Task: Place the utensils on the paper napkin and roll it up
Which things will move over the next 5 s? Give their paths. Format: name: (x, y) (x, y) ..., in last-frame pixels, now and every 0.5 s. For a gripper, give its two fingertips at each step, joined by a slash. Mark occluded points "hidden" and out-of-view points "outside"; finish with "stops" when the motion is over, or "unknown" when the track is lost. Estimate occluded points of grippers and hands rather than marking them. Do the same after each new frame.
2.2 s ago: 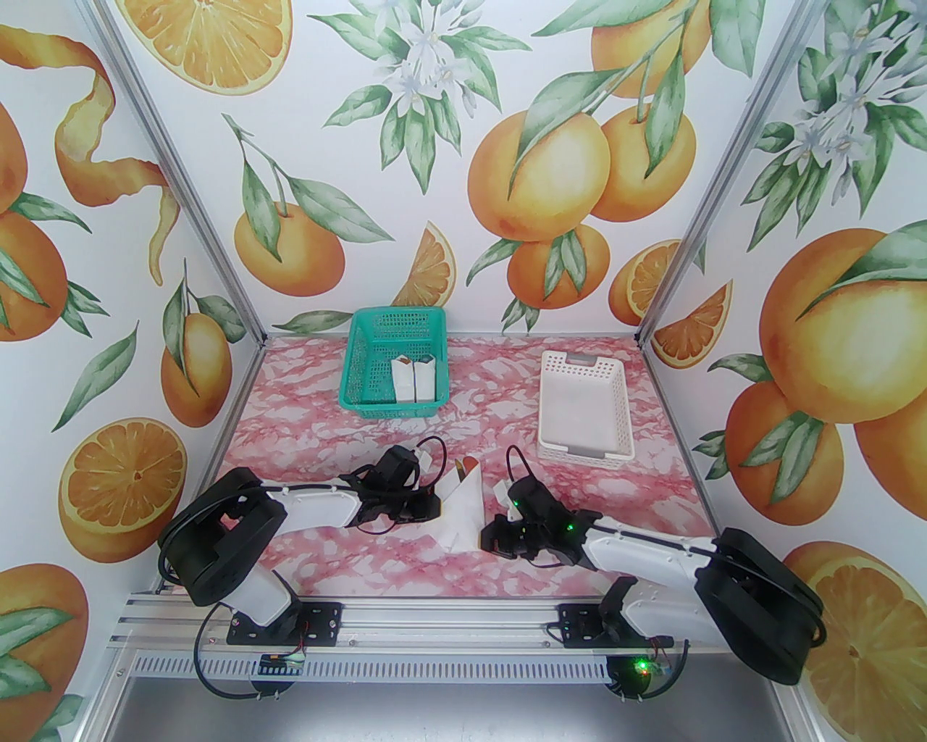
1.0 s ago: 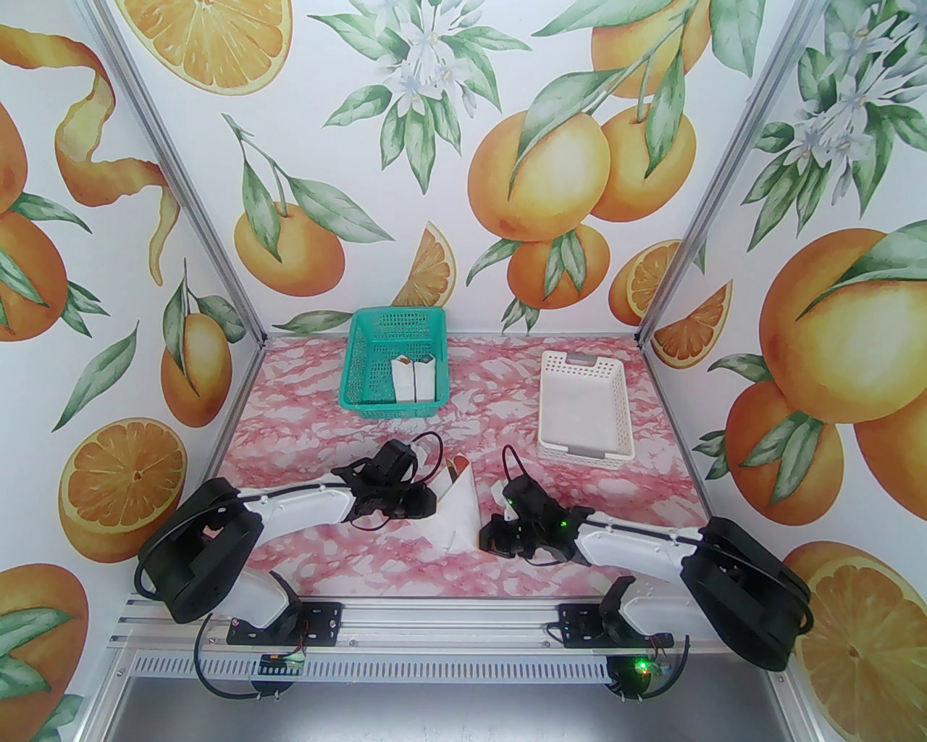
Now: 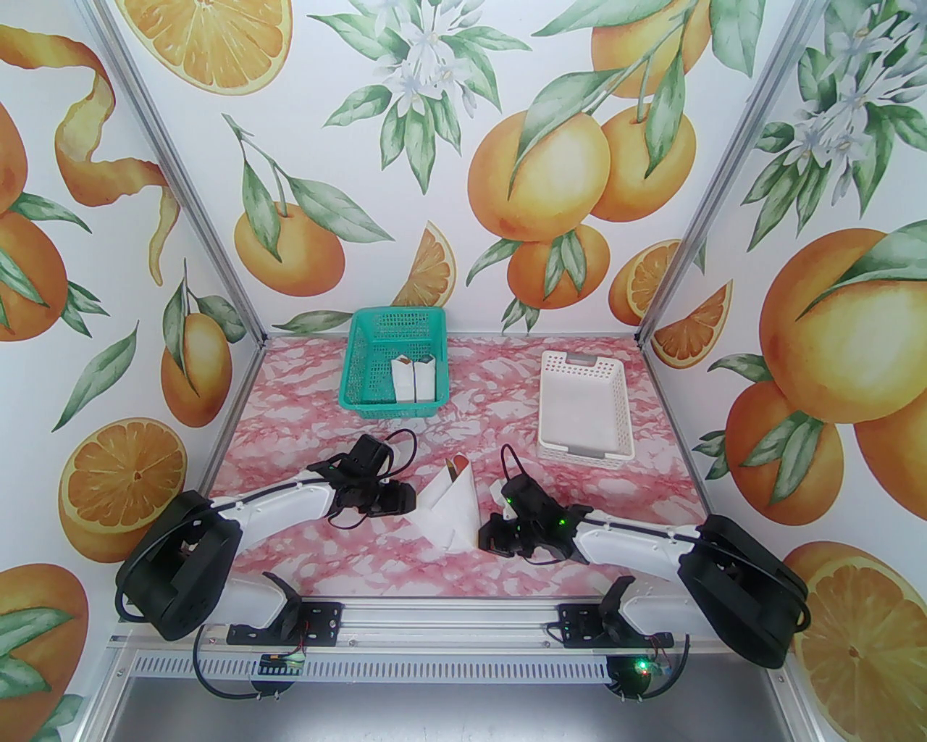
white paper napkin: (449, 510) (449, 510) (451, 510) (451, 509) (450, 509) (457, 509) (462, 508) (466, 506) stops
left gripper: (414, 507)/(414, 496) (414, 507)/(414, 499) (420, 508)/(420, 502) (419, 505)/(419, 499) (419, 501)/(419, 496) (438, 495)/(438, 490) (460, 488)/(460, 483) (475, 483)/(475, 478) (483, 482)/(483, 476) stops

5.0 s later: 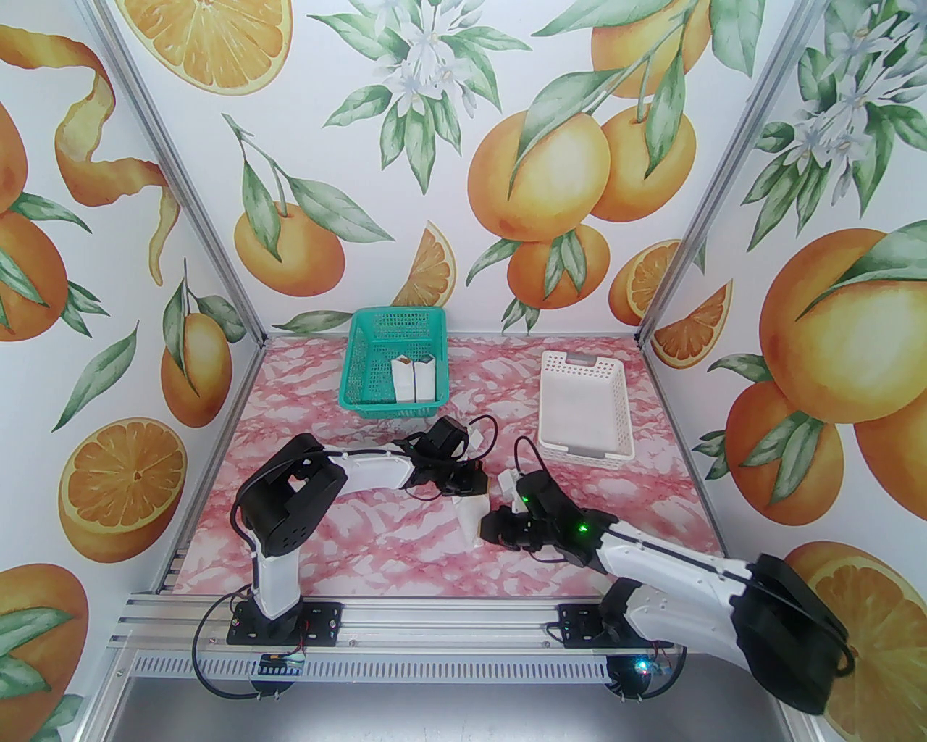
left gripper: (487, 485)/(487, 480) (487, 485)/(487, 480) (487, 485)/(487, 480) (487, 485)/(487, 480) (488, 485)/(488, 480) (488, 487)/(488, 477) (481, 464)/(481, 452) (461, 473)/(461, 460) (454, 491)/(454, 477) (458, 498)/(458, 483) (464, 495)/(464, 484)

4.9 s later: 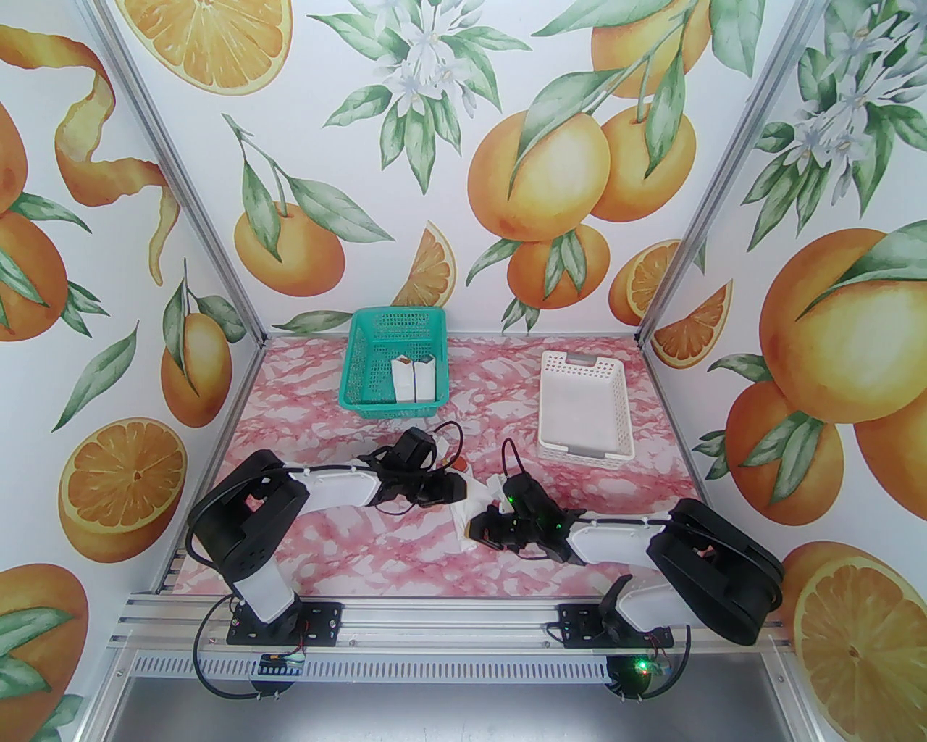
white paper napkin: (471, 501) (472, 501) (477, 503) (479, 505) (472, 501) (461, 491) (459, 483) (462, 482) (464, 479) stops
orange plastic spoon: (465, 494) (466, 494) (473, 496) (477, 497) (469, 493) (456, 483) (453, 475) (456, 473) (459, 470) stops
left gripper: (465, 496)/(465, 484) (462, 495)/(462, 486) (467, 494)/(467, 488) (471, 494)/(471, 488) (464, 491)/(464, 486) (453, 482)/(453, 477) (451, 475)/(451, 471) (455, 475)/(455, 470) (458, 470)/(457, 467) stops
right gripper: (469, 536)/(475, 536) (469, 536)/(475, 536) (469, 536)/(475, 536) (473, 533)/(483, 538) (482, 520)/(501, 535) (488, 504)/(515, 529) (477, 499)/(508, 526) (464, 496)/(496, 523) (456, 492)/(488, 519) (454, 490)/(483, 516) (458, 491)/(481, 511)

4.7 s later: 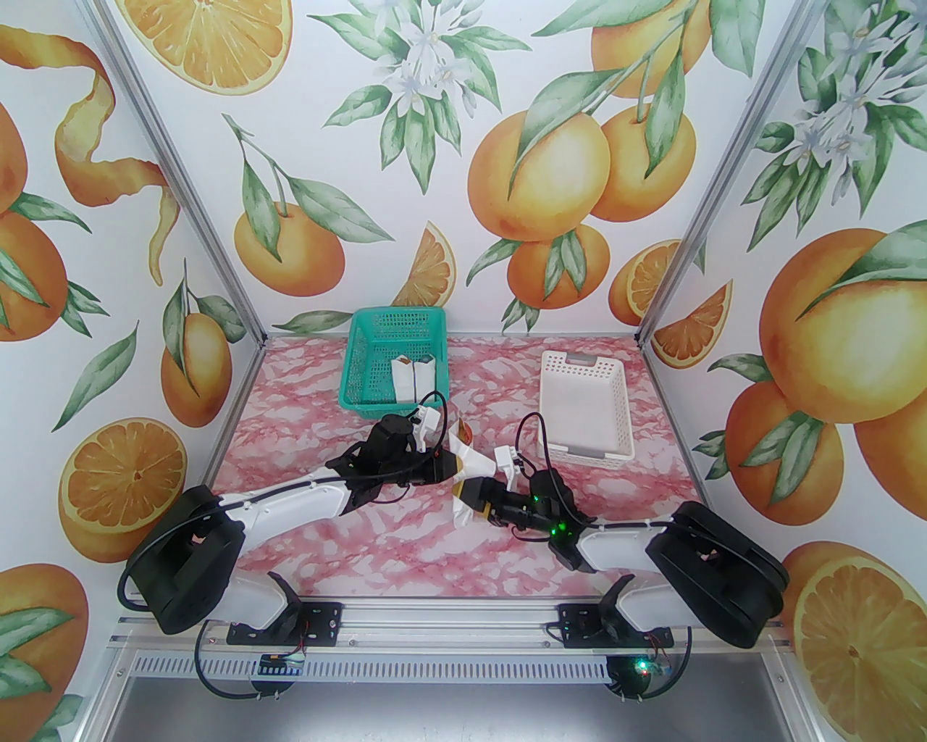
orange plastic spoon: (463, 464) (463, 465) (463, 466) (471, 471) (475, 476) (474, 477) (473, 477) (477, 466) (480, 458) (483, 450) (483, 446)
left gripper: (462, 464)/(461, 461) (461, 464)/(461, 461) (461, 465)/(461, 461) (457, 460)/(457, 454) (451, 449)/(441, 451) (455, 452)/(422, 477) (474, 453)/(436, 487) (481, 446)/(461, 461) (482, 441)/(469, 445) (481, 437)/(472, 434) (480, 439)/(469, 430)
right gripper: (455, 490)/(482, 515) (459, 492)/(480, 509) (464, 494)/(477, 504) (467, 494)/(474, 498) (468, 492)/(474, 496) (468, 495)/(474, 498) (466, 497)/(473, 500) (465, 495)/(471, 498) (468, 491)/(474, 494) (473, 486)/(479, 489) (472, 484)/(478, 487)

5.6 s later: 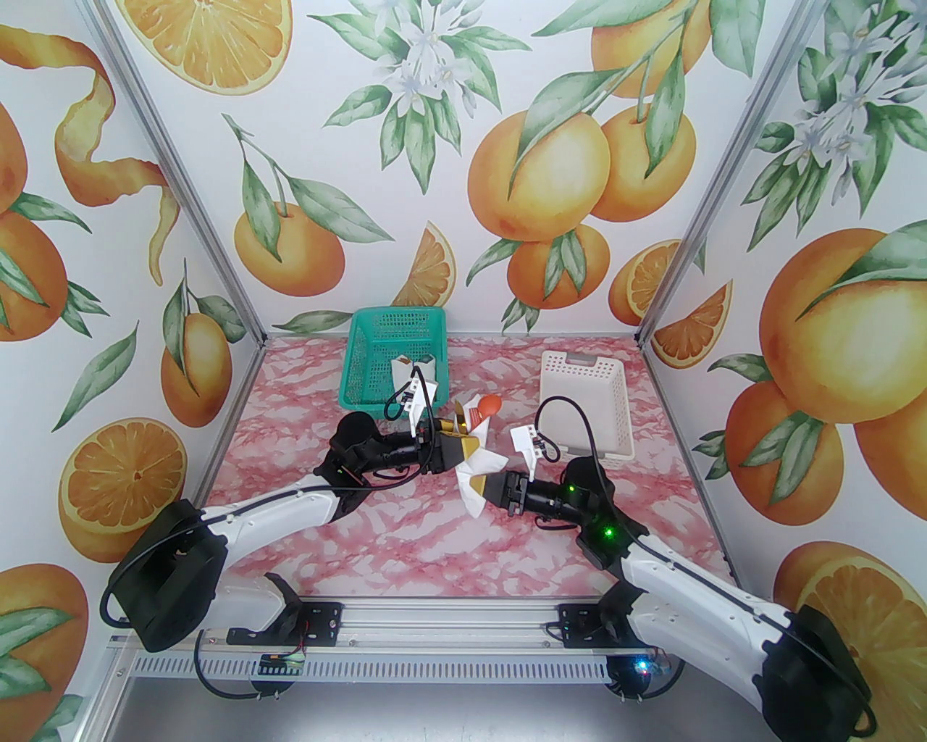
white paper napkin: (477, 459) (476, 458) (475, 458) (474, 458) (473, 456) (470, 440) (467, 421) (463, 411) (457, 413) (450, 415) (448, 416)
orange plastic spoon: (481, 443) (482, 443) (481, 443) (478, 441) (476, 438) (472, 424) (469, 407) (464, 398) (458, 401) (452, 403) (448, 405)
mustard yellow plastic knife: (466, 455) (466, 454) (465, 454) (464, 453) (461, 450) (457, 436) (453, 420) (448, 411) (442, 414) (436, 418) (433, 419)
left gripper: (479, 443)/(465, 426) (477, 440)/(463, 428) (476, 435)/(465, 429) (475, 432)/(466, 428) (474, 431)/(465, 428) (460, 429)/(454, 417) (442, 426)/(441, 405) (434, 425)/(434, 400) (441, 426)/(437, 408) (448, 427)/(441, 416) (452, 426)/(444, 419)
right gripper: (471, 481)/(477, 484) (470, 480)/(476, 483) (472, 479)/(478, 482) (470, 478)/(476, 480) (465, 477)/(470, 479) (461, 465)/(468, 465) (458, 450)/(466, 448) (454, 442)/(463, 438) (449, 445)/(458, 440) stops

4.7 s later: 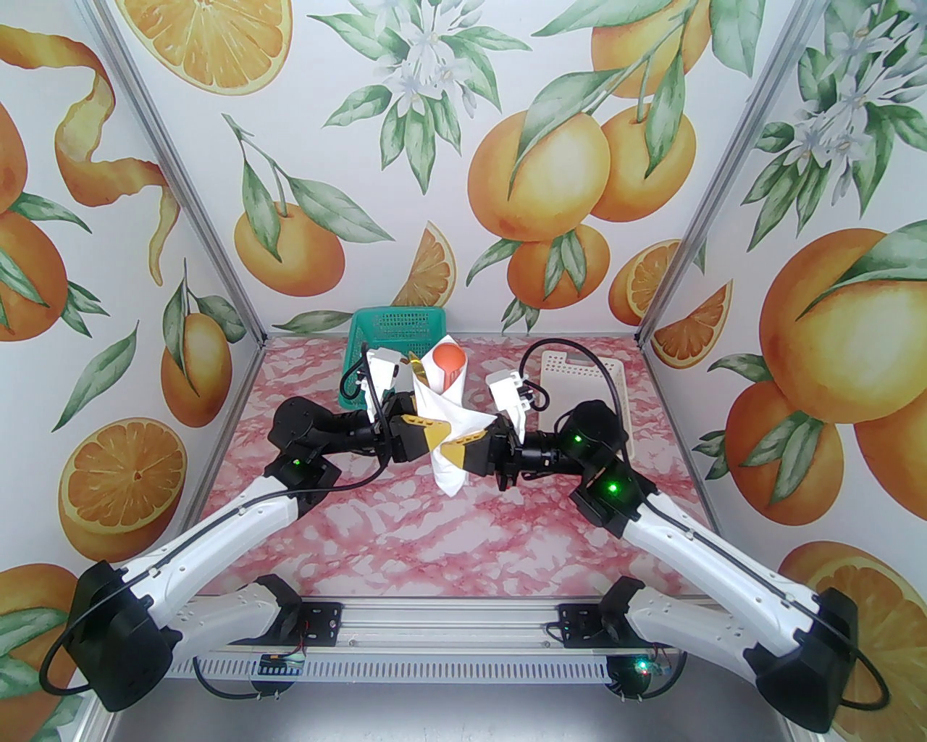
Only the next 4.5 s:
white paper napkin: (448, 416) (449, 417) (449, 418) (450, 419) (449, 414) (445, 401) stops
orange plastic spoon: (449, 404) (448, 405) (446, 406) (445, 407) (443, 403) (440, 388) (439, 388) (436, 385) stops
mustard yellow plastic knife: (433, 419) (432, 419) (431, 420) (430, 420) (429, 416) (427, 404) stops
left gripper: (450, 428)/(442, 419) (454, 426)/(445, 419) (457, 424)/(449, 420) (461, 422)/(452, 420) (459, 417)/(450, 416) (455, 400)/(448, 400) stops
right gripper: (440, 449)/(450, 443) (452, 443)/(463, 435) (463, 437)/(476, 426) (475, 430)/(490, 417) (492, 423)/(500, 409) (465, 458)/(478, 436) (453, 456)/(469, 439) (454, 454)/(469, 439) (477, 448)/(482, 432) (465, 452)/(472, 435)

